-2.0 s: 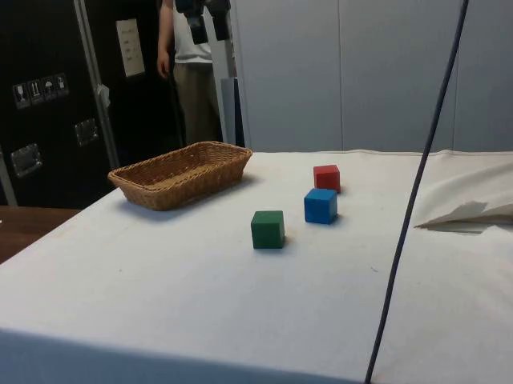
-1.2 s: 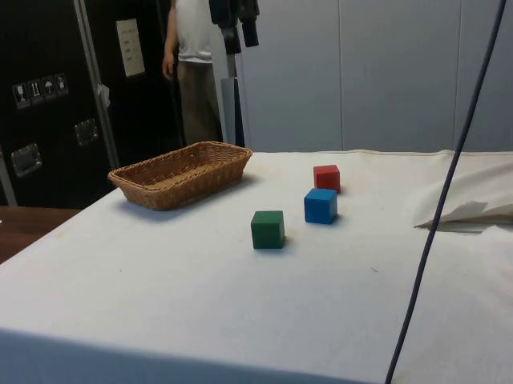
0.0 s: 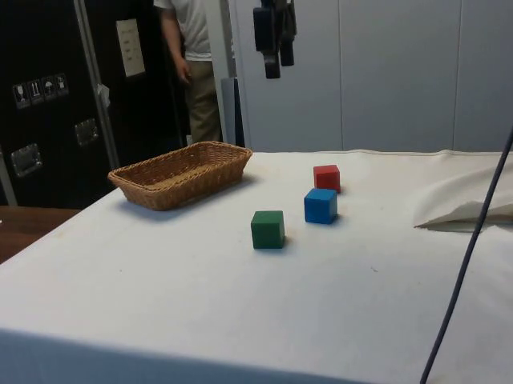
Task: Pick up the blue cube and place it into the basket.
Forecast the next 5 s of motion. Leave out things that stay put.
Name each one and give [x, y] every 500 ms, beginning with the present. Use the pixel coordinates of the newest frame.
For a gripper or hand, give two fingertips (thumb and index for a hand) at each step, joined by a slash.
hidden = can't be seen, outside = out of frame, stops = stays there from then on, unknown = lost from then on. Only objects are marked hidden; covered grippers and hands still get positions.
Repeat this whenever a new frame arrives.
robot gripper: [273, 77]/[288, 65] [288, 89]/[301, 77] [302, 101]/[314, 90] [311, 118]/[323, 106] [312, 142]/[324, 128] [314, 164]/[327, 149] [317, 179]/[333, 162] [317, 184]/[334, 166] [316, 187]/[332, 169] [313, 194]/[329, 176] [313, 199]/[329, 181]
human hand on the left: [191, 78]/[188, 84] [190, 85]/[187, 92] [189, 93]/[186, 101] [190, 103]/[185, 111] [193, 117]/[186, 126] [196, 128]/[187, 138] stops

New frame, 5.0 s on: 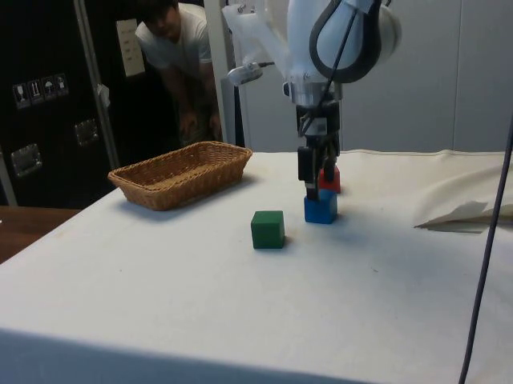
blue cube: [321, 206] [321, 206] [321, 206] [321, 206] [319, 200] [317, 194] [311, 170] [303, 143] [293, 133] [283, 122] [272, 113]
robot gripper: [313, 199]/[329, 181] [313, 205]/[329, 186] [314, 210]/[329, 192] [314, 216]/[329, 198] [314, 211]/[326, 195] [313, 206]/[323, 193] [308, 182]/[317, 170] [300, 155]/[309, 145] [290, 145]/[300, 135] [280, 134]/[290, 125] [269, 124]/[279, 115]

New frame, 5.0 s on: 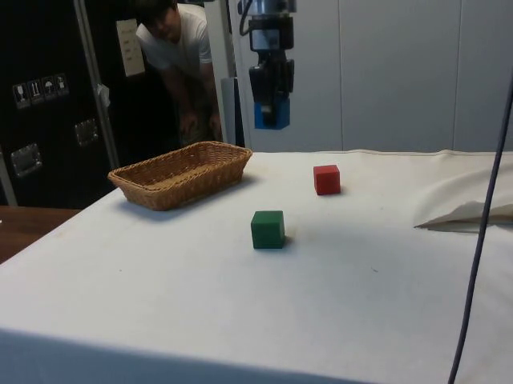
blue cube: [272, 113] [255, 109] [238, 106] [222, 103] [207, 105] [195, 114] [190, 128] [188, 142] [186, 154] [184, 166] [182, 171]
robot gripper: [269, 124]/[279, 115] [251, 121]/[262, 112] [234, 117]/[245, 109] [217, 114]/[229, 107] [201, 116]/[214, 108] [189, 124]/[203, 117] [184, 138]/[198, 131] [180, 153]/[196, 145] [178, 164]/[195, 156] [175, 175]/[195, 165] [170, 177]/[199, 166]

